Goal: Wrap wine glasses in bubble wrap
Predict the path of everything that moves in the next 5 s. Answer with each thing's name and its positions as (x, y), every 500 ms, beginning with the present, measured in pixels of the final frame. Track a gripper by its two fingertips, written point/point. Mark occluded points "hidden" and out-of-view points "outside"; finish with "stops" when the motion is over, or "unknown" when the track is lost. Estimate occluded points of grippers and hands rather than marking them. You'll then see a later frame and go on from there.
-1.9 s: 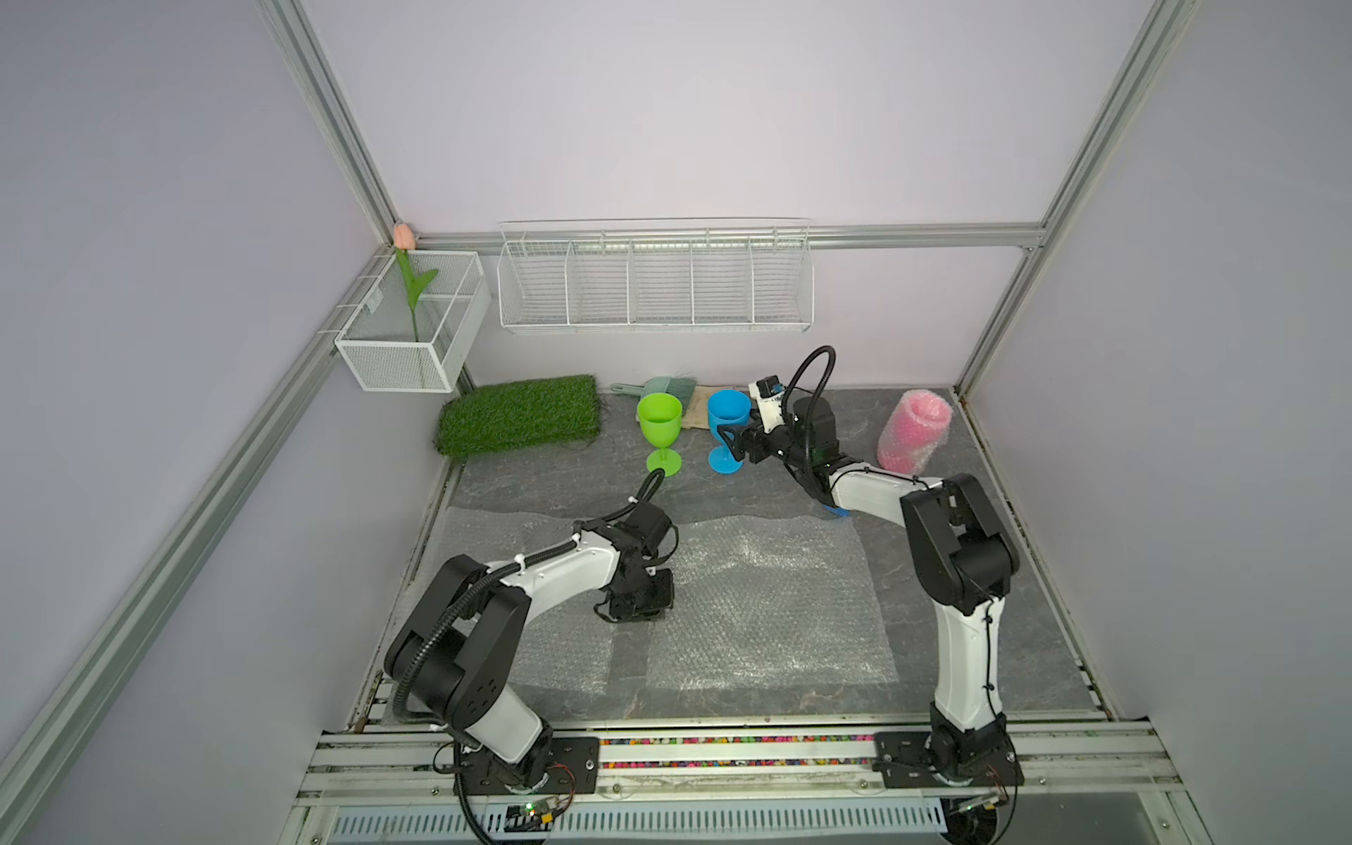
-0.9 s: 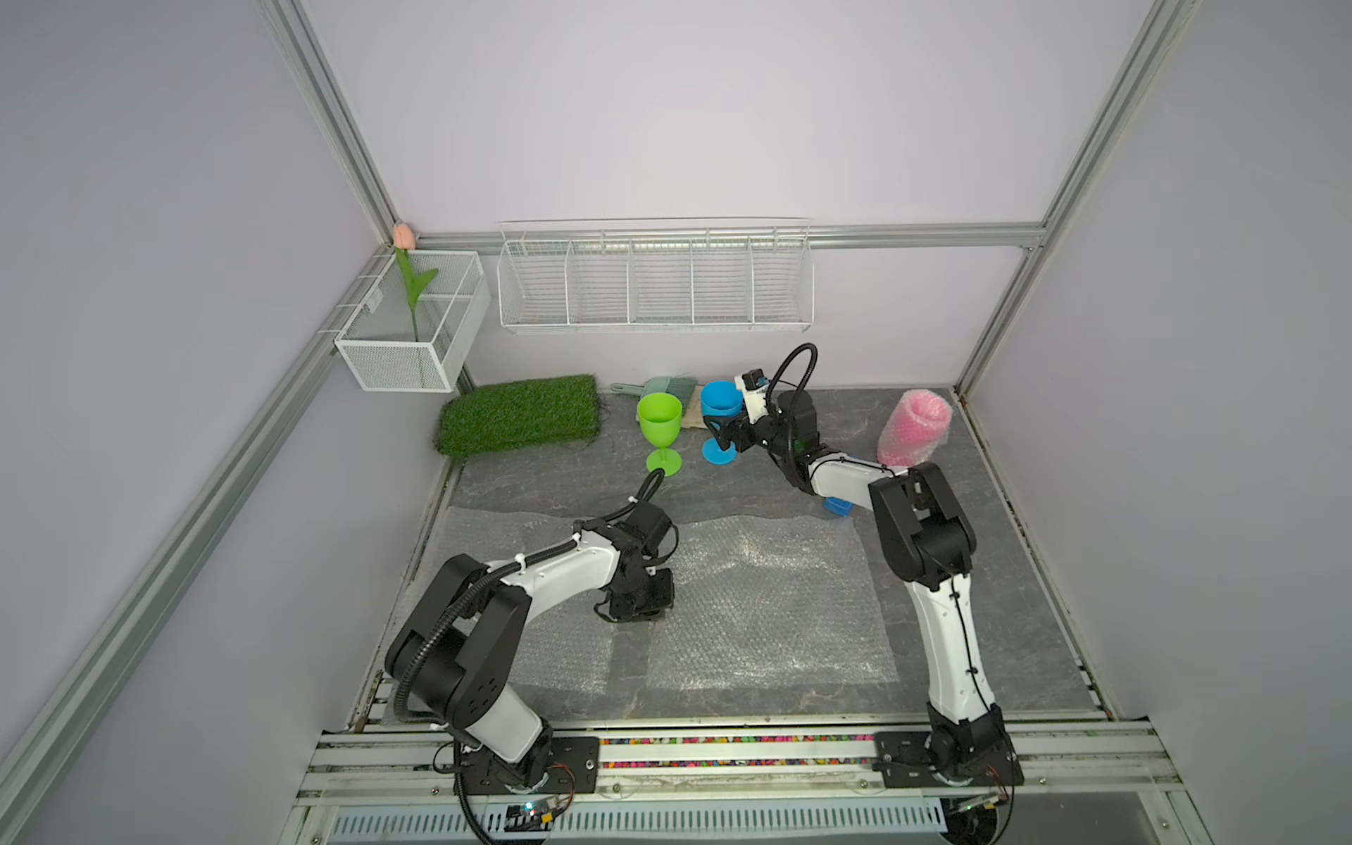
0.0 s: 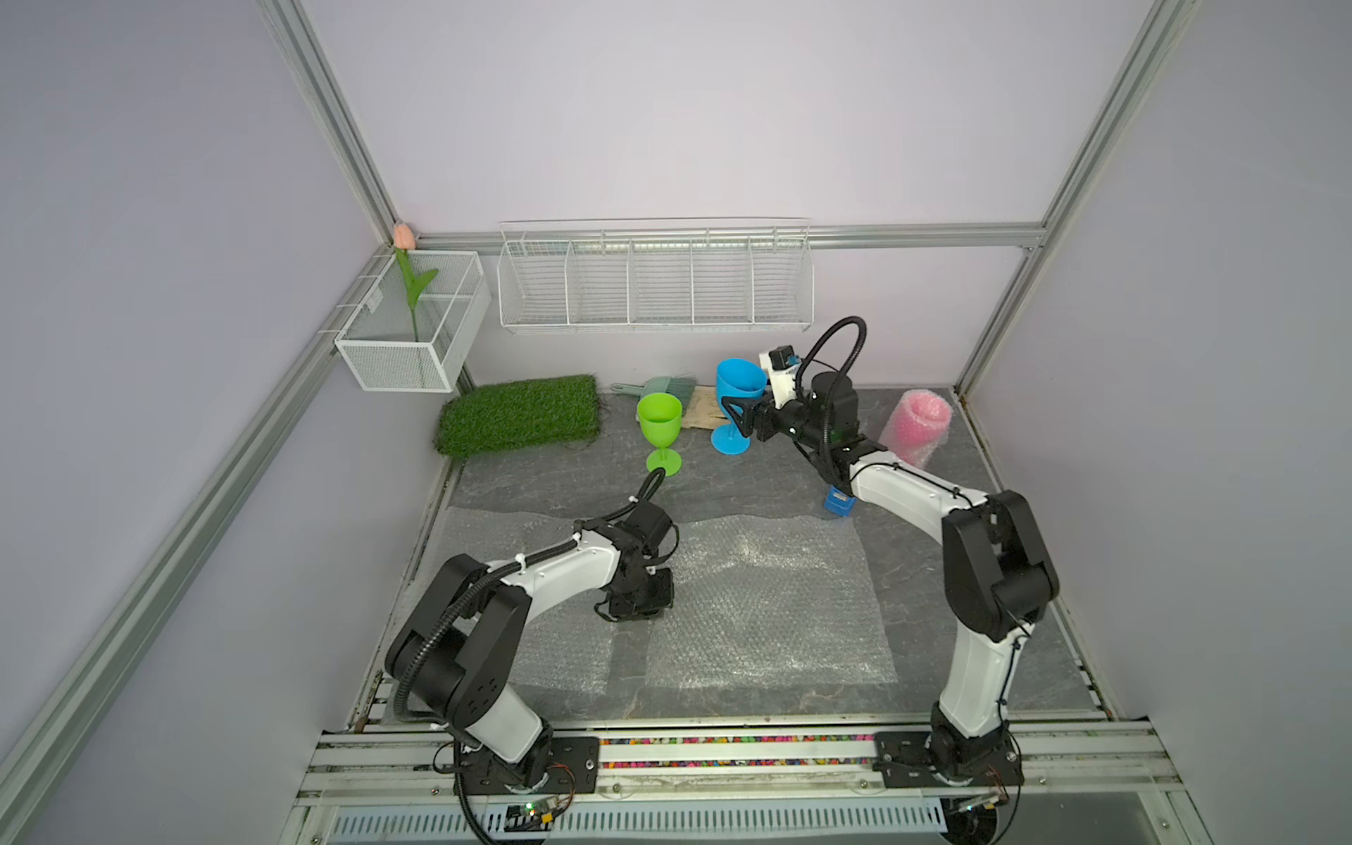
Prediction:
blue plastic wine glass: (737, 399) (735, 496) (716, 581) (706, 596) (711, 593) (716, 590) (723, 591) (735, 598) stops
clear bubble wrap sheet: (750, 602) (750, 598) (758, 598) (760, 600) (761, 601) (762, 602) (769, 600) (775, 591) stops
robot's left gripper: (658, 616)/(662, 615) (658, 604)/(661, 604) (661, 593)/(662, 593) (664, 595)/(665, 595) (664, 595)/(665, 595) (677, 579)/(678, 579) (727, 575)/(728, 575) (752, 588)/(753, 588) (749, 583)/(762, 584) (723, 520)/(752, 523) (712, 578)/(758, 581)
robot's right gripper: (723, 399)/(750, 384) (726, 476)/(748, 479) (702, 557)/(728, 571) (690, 568)/(721, 586) (700, 557)/(734, 571) (739, 579)/(754, 583) (741, 590)/(750, 593) (751, 562)/(766, 571) (752, 568)/(753, 569) (759, 575)/(760, 575) (760, 576)/(761, 577)

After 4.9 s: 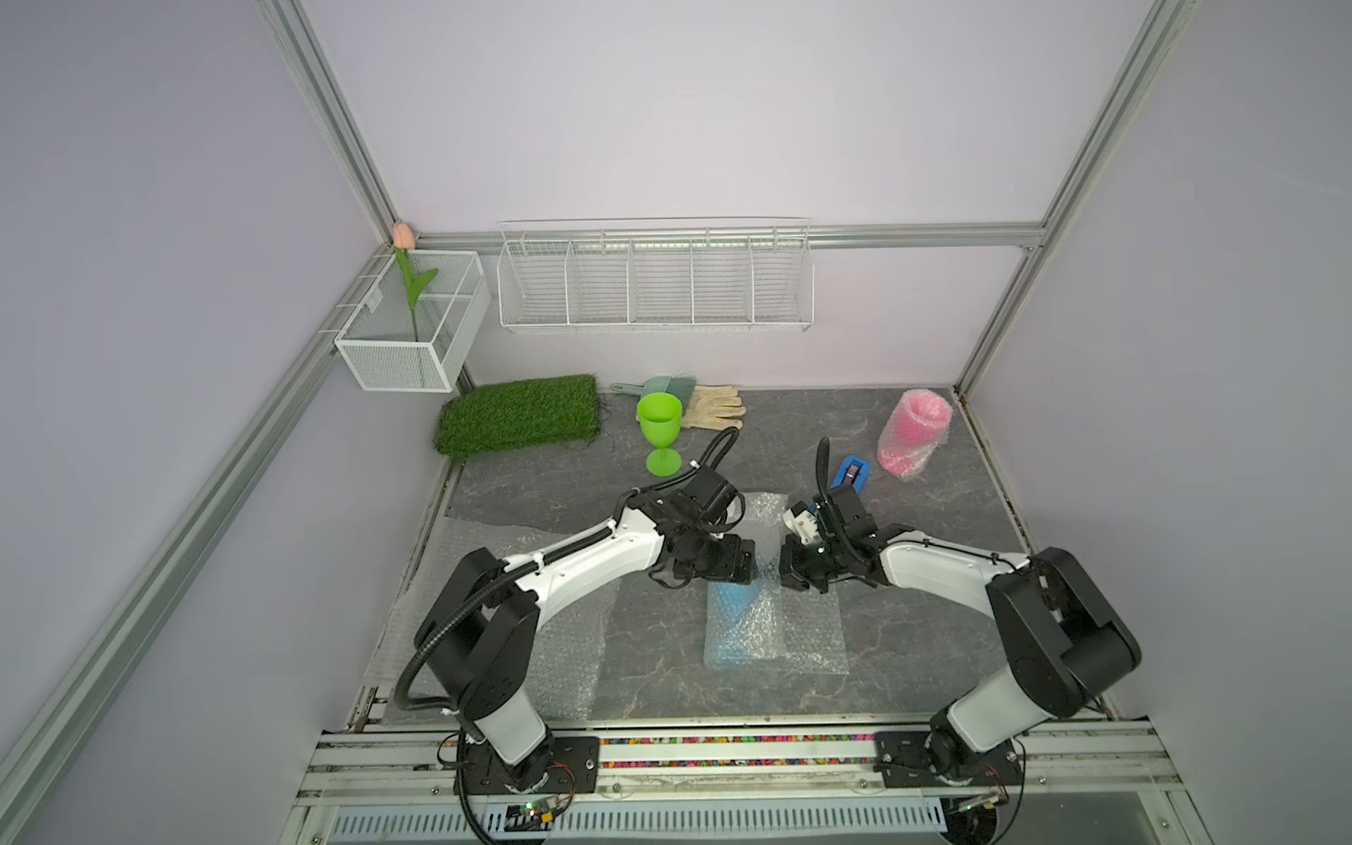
clear bubble wrap sheet: (775, 589) (773, 589) (774, 590) (775, 591) (767, 590) (760, 588) (753, 587) stops
robot's right gripper: (760, 576)/(761, 577) (766, 574)/(780, 581) (761, 565)/(776, 574) (769, 576)/(770, 577) (780, 582)/(781, 582) (781, 576)/(796, 581) (760, 607)/(771, 609) (724, 622)/(726, 622) (752, 598)/(758, 600) (728, 554)/(731, 555) (729, 508)/(731, 510)

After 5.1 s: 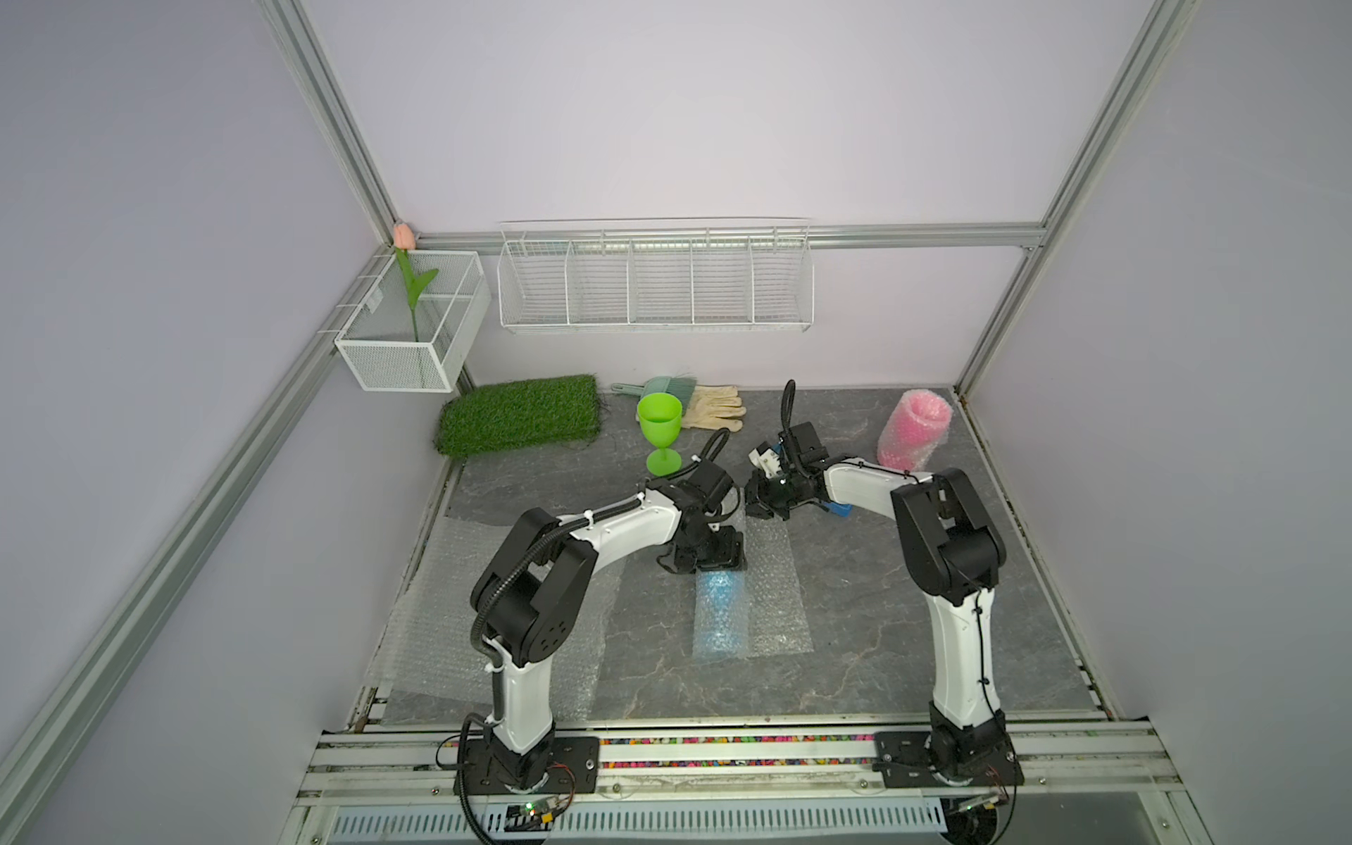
clear bubble wrap sheet: (750, 579) (750, 579) (746, 579) (746, 579) (745, 578) (734, 577) (730, 575) (729, 575) (714, 577) stops
robot's left gripper: (708, 571)/(743, 568) (706, 570)/(742, 568) (706, 570)/(742, 568) (706, 570)/(742, 568) (706, 570)/(742, 568) (708, 570)/(744, 566) (709, 570)/(744, 565) (709, 569)/(745, 564) (680, 561)/(731, 555) (652, 554)/(702, 546) (619, 560)/(665, 551)
robot's right gripper: (730, 507)/(732, 509) (774, 523)/(799, 532) (770, 610)/(799, 625) (759, 584)/(773, 597) (773, 603)/(780, 608) (750, 605)/(752, 605) (715, 602)/(733, 601) (715, 615)/(728, 611) (733, 612)/(734, 611) (752, 617)/(754, 616) (774, 613)/(775, 612)

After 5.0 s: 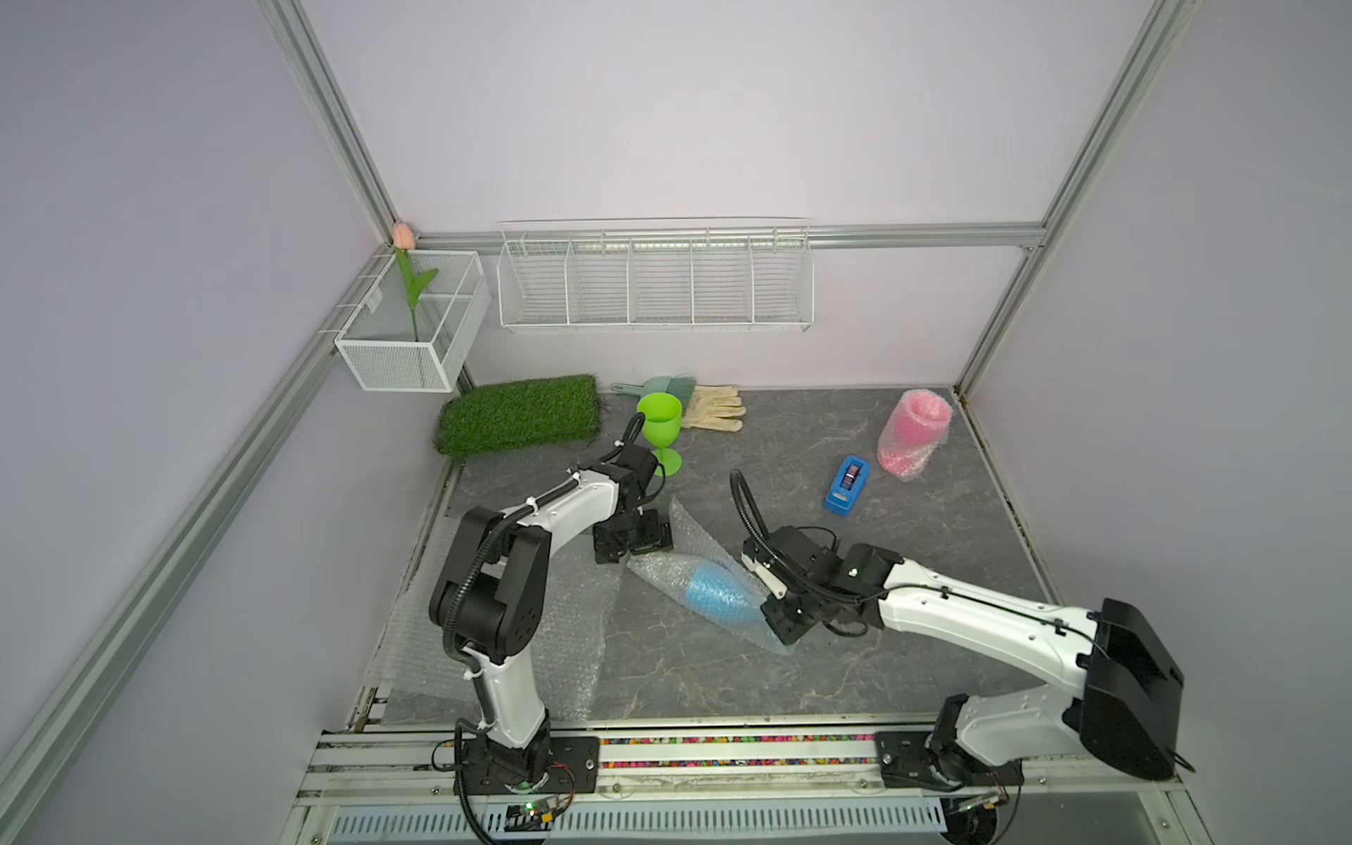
clear bubble wrap sheet: (710, 585) (714, 596) (717, 606) (721, 614) (727, 610) (729, 608) (727, 611) stops
robot's left gripper: (619, 560)/(665, 551) (617, 504)/(637, 503) (671, 527)/(699, 556) (681, 552)/(694, 600) (693, 590)/(694, 633) (691, 582)/(693, 614) (693, 596)/(693, 598) (681, 607)/(681, 608) stops
robot's right gripper: (774, 613)/(775, 612) (780, 613)/(781, 611) (785, 622)/(785, 620) (792, 622)/(791, 620) (795, 604)/(795, 602) (795, 609)/(795, 607) (794, 609)/(794, 607) (786, 612)/(788, 593) (818, 515)/(843, 503) (846, 475)/(861, 488) (842, 490)/(850, 501)

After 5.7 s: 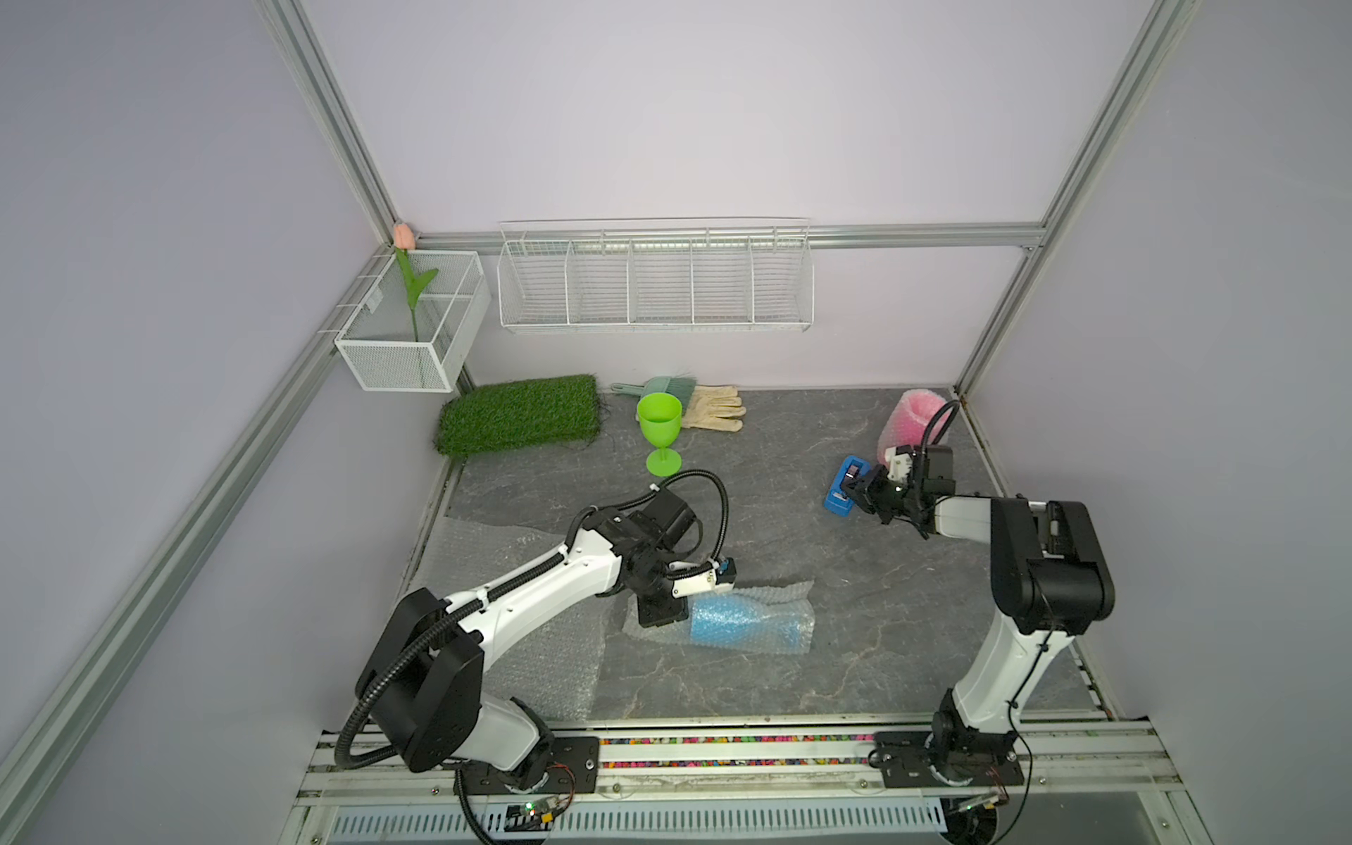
robot's right gripper: (841, 485)/(842, 486) (847, 468)/(848, 469) (829, 509)/(830, 510) (801, 576)/(803, 578) (794, 577)/(813, 593) (831, 525)/(849, 540) (831, 502)/(843, 517) (832, 498)/(836, 505) (833, 503)/(835, 505) (839, 520)/(840, 521) (847, 495)/(847, 496)

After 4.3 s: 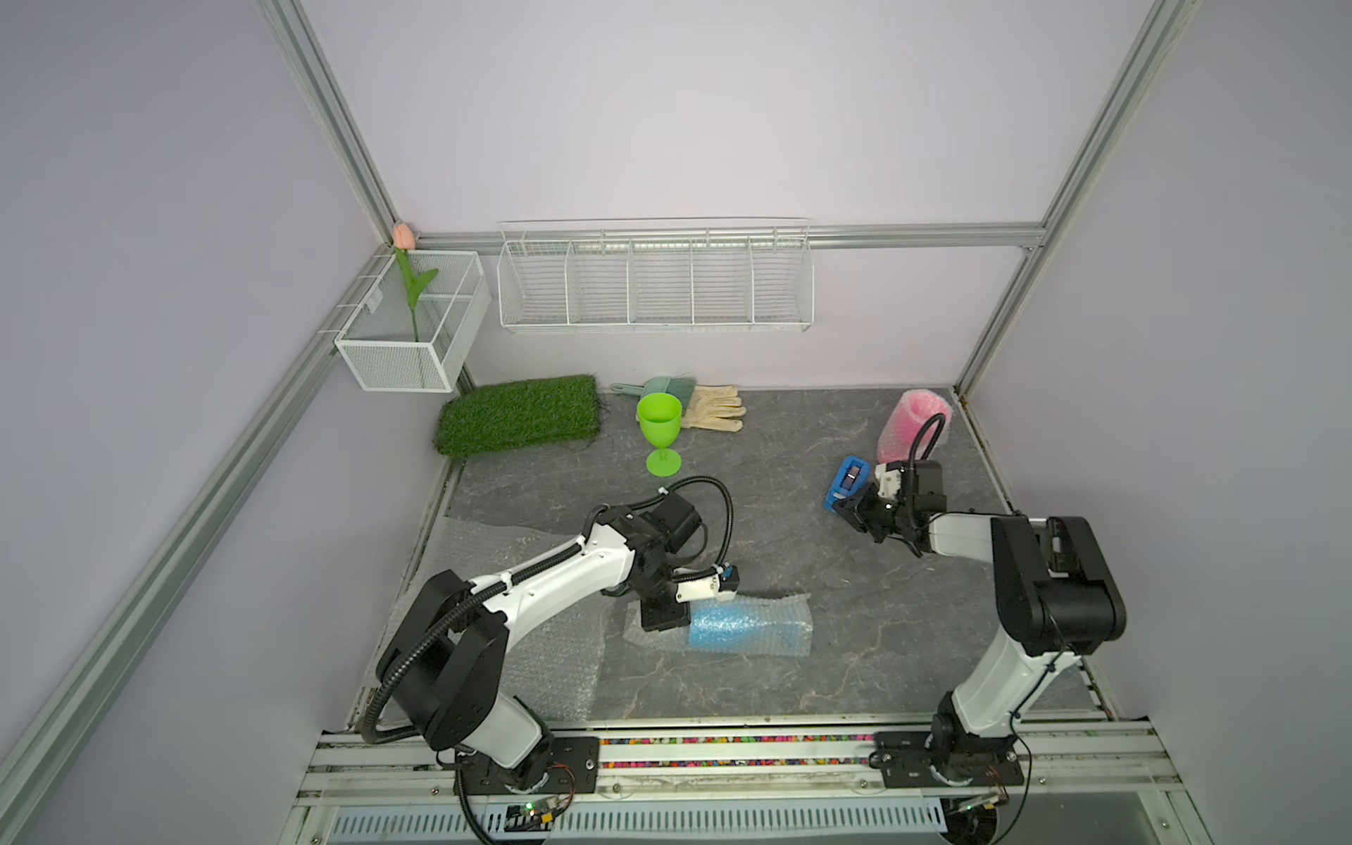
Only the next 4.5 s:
robot's right gripper: (834, 505)/(835, 506) (846, 517)/(847, 518) (838, 475)/(839, 476) (825, 520)/(826, 520) (798, 610)/(799, 609) (752, 594)/(753, 592) (752, 553)/(753, 552) (753, 552)/(754, 551) (762, 551)/(762, 550) (771, 623)/(770, 621)

